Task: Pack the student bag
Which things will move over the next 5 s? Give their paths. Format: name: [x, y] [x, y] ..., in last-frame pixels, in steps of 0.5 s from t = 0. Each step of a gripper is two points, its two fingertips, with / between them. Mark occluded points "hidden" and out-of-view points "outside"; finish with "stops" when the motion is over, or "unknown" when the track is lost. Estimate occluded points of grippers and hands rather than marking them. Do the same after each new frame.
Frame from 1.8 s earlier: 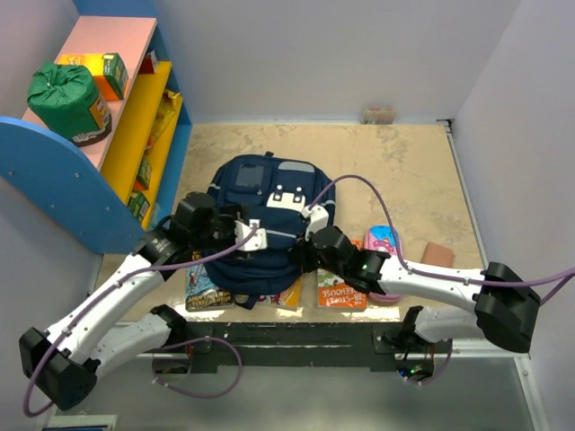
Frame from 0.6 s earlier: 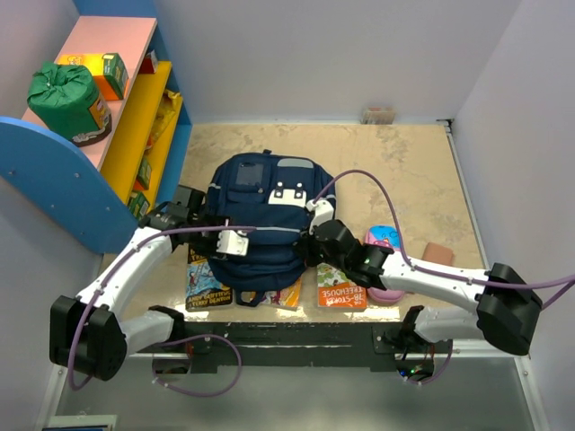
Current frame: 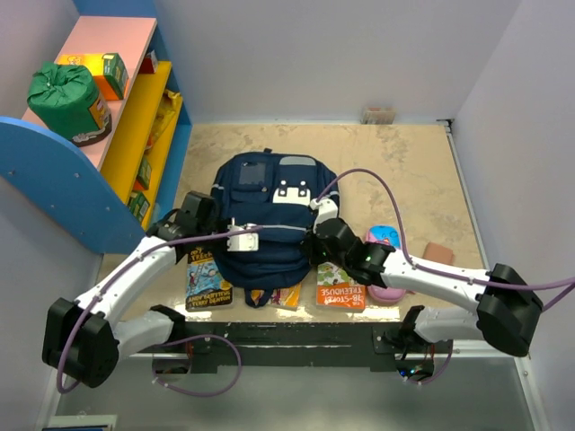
brown leather wallet: [436, 260] [436, 260] [436, 260] [436, 260] [436, 260] [436, 260] [436, 263] [436, 263] [435, 262] [433, 260] [404, 218]
left gripper: [223, 248]/[226, 244] [240, 258]/[242, 253] [245, 257]/[248, 252] [247, 256]/[250, 251] [252, 253]/[256, 242] [258, 249]/[263, 230] [277, 262]/[286, 242] [280, 251]/[285, 238] [274, 247]/[277, 242] [271, 244]/[274, 240] [271, 241]/[274, 237]
right gripper: [304, 246]/[305, 242] [306, 242]/[308, 237] [292, 243]/[294, 239] [279, 259]/[281, 254] [296, 240]/[303, 223] [319, 215]/[333, 182] [387, 212]/[412, 231] [400, 225]/[433, 251] [410, 230]/[437, 251] [423, 244]/[432, 248] [400, 200]/[407, 204]

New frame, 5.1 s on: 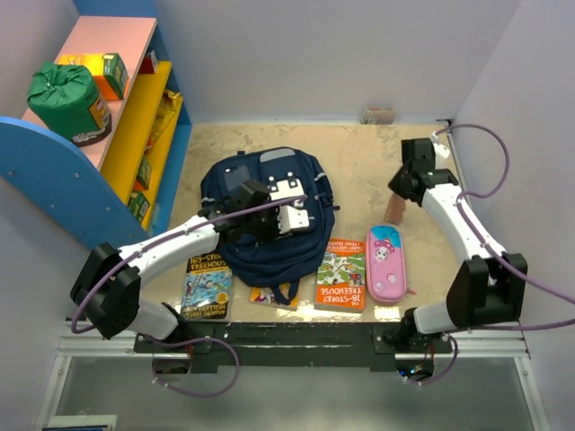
brown leather wallet: [396, 207] [346, 214] [313, 218] [295, 223] [298, 219] [297, 224] [298, 220] [300, 217] [301, 217] [299, 216] [294, 212]
left gripper: [270, 240]/[274, 236] [268, 232]/[271, 229] [268, 227]/[272, 224] [271, 221]/[274, 219] [270, 216]/[273, 214] [270, 216]/[274, 213] [277, 220]/[281, 218] [282, 223]/[285, 220] stops
right gripper: [394, 188]/[400, 192] [342, 202]/[345, 198] [313, 208]/[315, 203] [304, 212]/[305, 208] [314, 211]/[316, 206] [316, 219]/[318, 215] [316, 214]/[317, 209] [324, 203]/[324, 198] [330, 204]/[330, 200] [317, 235]/[318, 230] [306, 225]/[307, 221]

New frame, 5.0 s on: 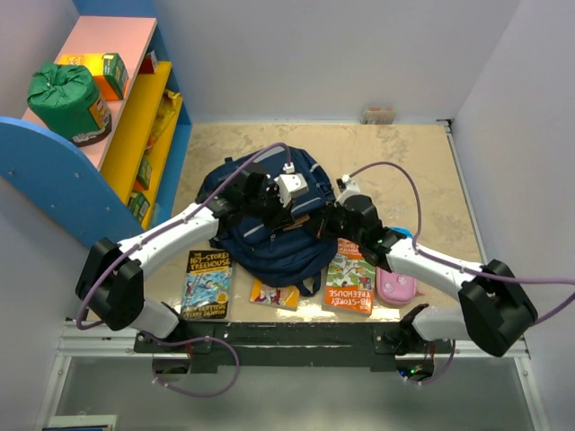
left gripper: [283, 224]/[287, 222] [283, 226]/[291, 221] [256, 221]/[277, 215] [240, 232]/[263, 225] [227, 246]/[249, 238] [238, 253]/[253, 244] [245, 249]/[251, 245] [244, 244]/[249, 242] [244, 242]/[249, 239] [240, 243]/[245, 241] [244, 243]/[258, 237]
right gripper: [305, 225]/[307, 221] [301, 225]/[307, 211] [300, 235]/[316, 222] [279, 247]/[292, 235] [253, 258]/[262, 248] [270, 257]/[274, 251] [276, 252]/[279, 247] [303, 242]/[307, 238] [325, 226]/[327, 220] [321, 209]/[323, 204] [333, 213]/[335, 207]

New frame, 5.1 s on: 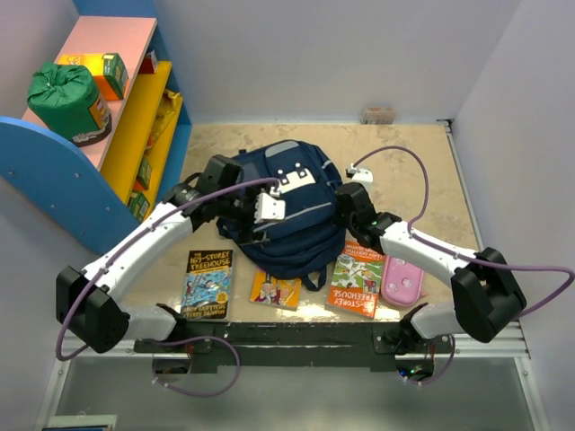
navy blue backpack: [281, 209] [277, 209] [273, 208] [276, 215] [279, 224] [278, 224] [269, 222] [266, 225] stops
Roald Dahl Charlie book: [277, 274] [274, 274] [271, 274] [263, 279] [254, 286] [252, 286] [248, 287] stops
left gripper: [244, 242]/[261, 236] [283, 241]/[295, 234] [298, 234]/[305, 229] [290, 236]/[295, 232] [279, 242]/[283, 238] [275, 244]/[279, 241] [265, 241]/[269, 237] [256, 241]/[260, 237] [253, 241]/[257, 238] stops
right gripper: [336, 214]/[338, 208] [337, 214]/[339, 208] [338, 213]/[340, 208] [337, 205]/[340, 197] [334, 201]/[339, 187] [331, 221]/[339, 193] [333, 226]/[336, 203] [323, 225]/[327, 204] [321, 228]/[325, 208] [319, 231]/[322, 214] [314, 229]/[317, 219]

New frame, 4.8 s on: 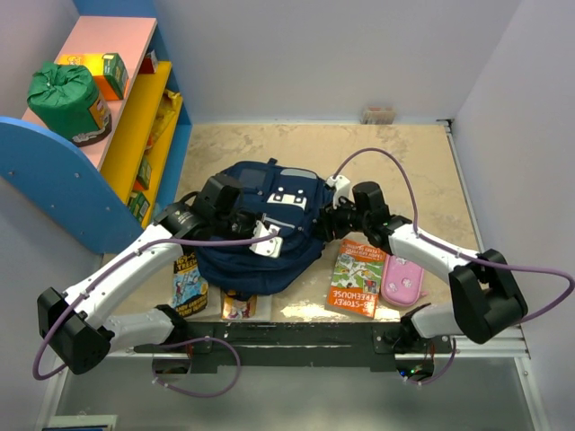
navy blue backpack: [263, 226] [262, 226] [260, 225] [265, 218] [268, 209] [268, 213] [268, 217] [265, 218] [264, 219] [266, 217] [273, 215]
left gripper: [251, 242]/[255, 238] [249, 239]/[253, 236] [249, 234]/[254, 231] [264, 223]/[269, 220] [286, 209]/[291, 205] [284, 210]/[288, 207] [279, 213]/[284, 210] [274, 215]/[278, 212] [273, 215]/[277, 213] [279, 215]/[284, 212] [290, 215]/[295, 212]
right gripper: [315, 231]/[318, 218] [313, 227]/[315, 220] [308, 228]/[310, 223] [302, 240]/[304, 235] [297, 250]/[299, 245] [304, 242]/[306, 238] [311, 234]/[312, 229] [304, 235]/[305, 231] [304, 234]/[306, 230] [305, 236]/[307, 231] [301, 240]/[303, 236]

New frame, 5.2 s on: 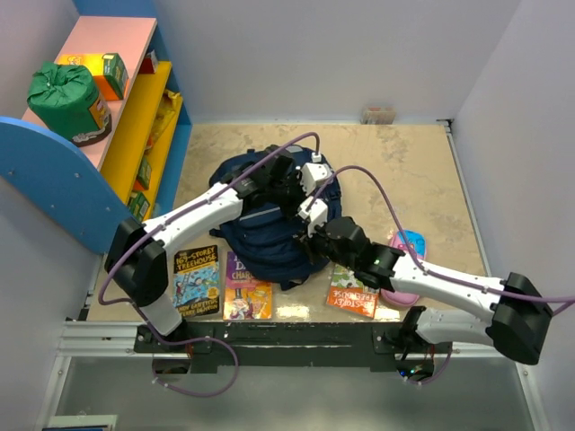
navy blue backpack: [276, 214] [275, 210] [274, 206] [272, 202] [272, 201] [271, 201] [271, 201] [272, 201] [273, 202] [276, 202] [284, 203]
pink pencil case: [404, 268] [405, 268] [405, 268] [405, 268] [405, 268] [403, 266] [399, 262] [390, 251] [359, 215] [334, 187] [331, 190]
left gripper: [293, 214]/[297, 211] [294, 208]/[299, 205] [295, 203]/[300, 200] [287, 198]/[291, 196] [284, 201]/[288, 199] [282, 203]/[287, 200] [282, 203]/[287, 200] [282, 202]/[286, 199] [280, 196]/[285, 194] [281, 190]/[286, 187] [289, 178]/[295, 175]
right gripper: [296, 240]/[297, 235] [300, 235]/[304, 221] [304, 231]/[311, 208] [359, 221]/[382, 231] [374, 231]/[408, 243] [385, 234]/[417, 245] [390, 232]/[410, 239] [390, 224]/[400, 226] [369, 195]/[375, 193] [351, 173]/[354, 167] [345, 178]/[347, 173]

